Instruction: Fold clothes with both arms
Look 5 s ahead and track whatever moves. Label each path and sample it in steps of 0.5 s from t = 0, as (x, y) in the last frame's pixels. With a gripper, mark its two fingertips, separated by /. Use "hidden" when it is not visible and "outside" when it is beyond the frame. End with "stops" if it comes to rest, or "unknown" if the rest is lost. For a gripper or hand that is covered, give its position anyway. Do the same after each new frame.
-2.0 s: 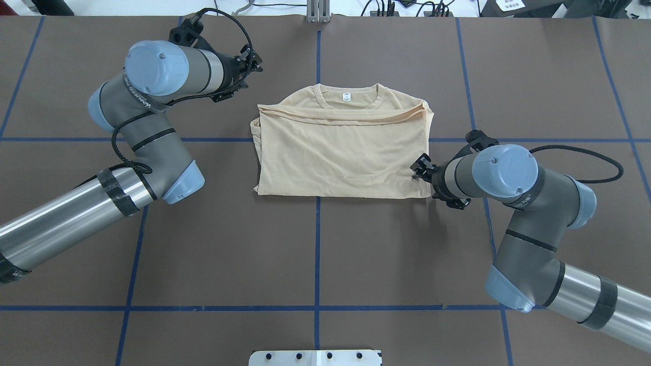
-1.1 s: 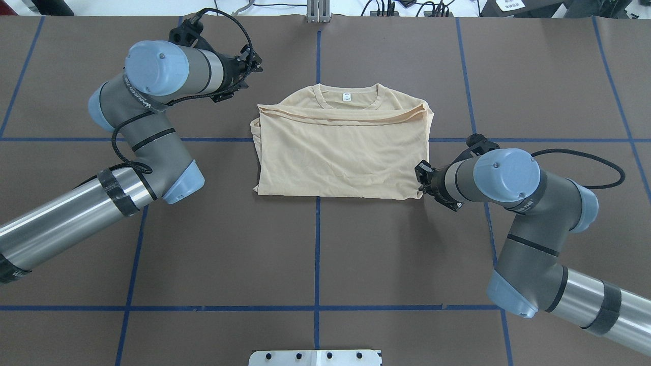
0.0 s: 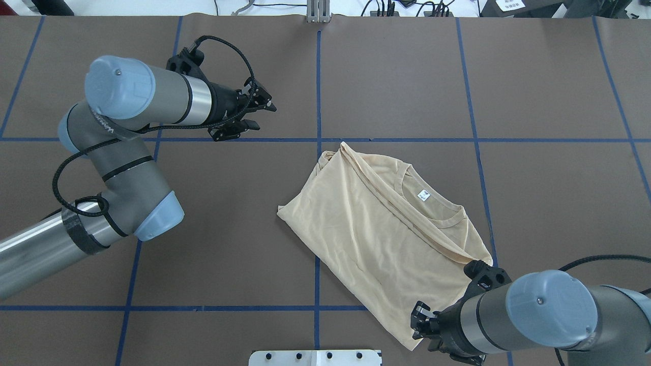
cream T-shirt: (388, 238) (388, 238) (388, 238) (388, 238) (388, 238) (388, 238) (367, 219) (343, 196) (327, 180) stops
robot's left gripper: (258, 121)/(273, 105) (263, 172)/(280, 155) (268, 207)/(287, 190) (273, 220)/(292, 204) (274, 223)/(291, 208) (278, 221)/(293, 209) (285, 209)/(285, 208) (272, 153)/(273, 152) (276, 93)/(277, 92) (269, 88)/(284, 78) (239, 106)/(266, 89)
robot's right gripper: (417, 334)/(428, 342) (411, 289)/(447, 321) (424, 189)/(456, 222) (429, 162)/(459, 193) (429, 158)/(459, 188) (429, 157)/(460, 187) (430, 157)/(461, 186) (430, 156)/(461, 186) (429, 157)/(459, 186) (402, 152)/(433, 180) (359, 188)/(396, 207)

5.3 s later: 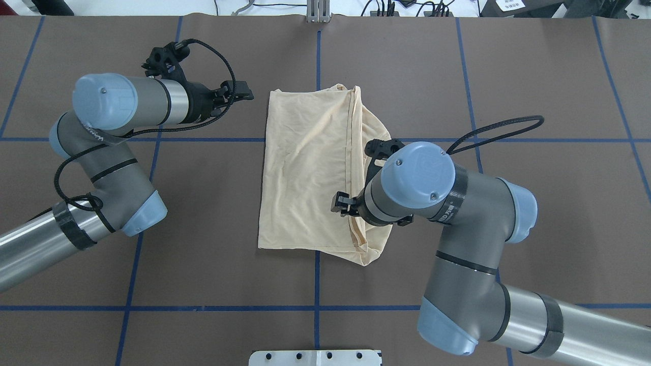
robot's right gripper: (344, 211)/(382, 220) (351, 239)/(370, 233) (362, 239)/(366, 236) (352, 242)/(371, 230) (354, 245)/(371, 235) (366, 239)/(366, 239) (385, 251)/(386, 250) (387, 256)/(389, 256) (366, 249)/(394, 249) (367, 242)/(390, 253) (372, 244)/(394, 258)

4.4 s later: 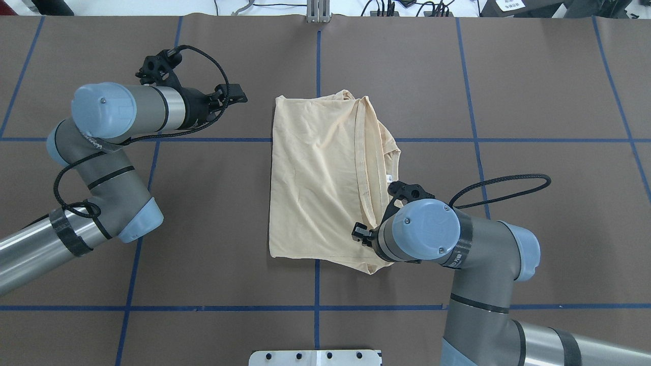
robot's left gripper: (217, 115)/(245, 98) (218, 115)/(246, 98) (218, 115)/(246, 98) (218, 115)/(246, 98) (218, 115)/(246, 98) (226, 124)/(248, 98) (244, 176)/(260, 145) (258, 229)/(273, 197) (261, 254)/(277, 226) (267, 255)/(279, 234) (278, 247)/(279, 246)
robot's right gripper: (366, 243)/(389, 252) (373, 244)/(394, 258) (373, 246)/(393, 260) (377, 249)/(388, 257) (380, 251)/(381, 252) (377, 246)/(378, 247) stops

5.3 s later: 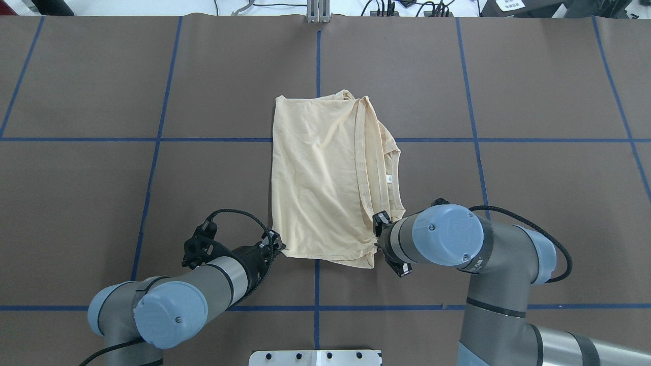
cream T-shirt: (332, 182) (332, 186) (332, 182) (331, 169) (331, 156) (329, 152) (328, 148) (328, 144) stops
robot's left gripper: (281, 245)/(282, 244) (281, 245)/(281, 245) (281, 243)/(281, 242) (265, 187)/(266, 186) (264, 139)/(264, 138) (268, 116)/(269, 116) (274, 109)/(275, 108) (275, 106)/(276, 105) (274, 103)/(275, 102) (263, 91)/(273, 78) (257, 84)/(271, 68)
robot's right gripper: (378, 245)/(379, 246) (390, 244)/(391, 245) (397, 240)/(397, 242) (392, 182)/(392, 183) (384, 144)/(385, 146) (377, 128)/(377, 129) (372, 122)/(372, 124) (373, 116)/(374, 118) (371, 108)/(371, 110) (375, 80)/(381, 99) (382, 64)/(395, 97)

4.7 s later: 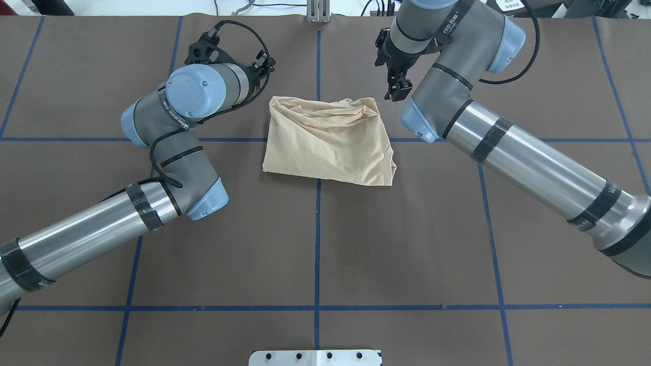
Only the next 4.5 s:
robot's left gripper: (258, 86)/(272, 69) (247, 87)/(263, 72) (191, 96)/(212, 89) (78, 86)/(102, 90) outside outside outside outside outside outside
robot's right gripper: (378, 68)/(388, 98) (401, 61)/(419, 93) (497, 53)/(528, 77) (600, 59)/(638, 73) outside outside outside outside outside outside

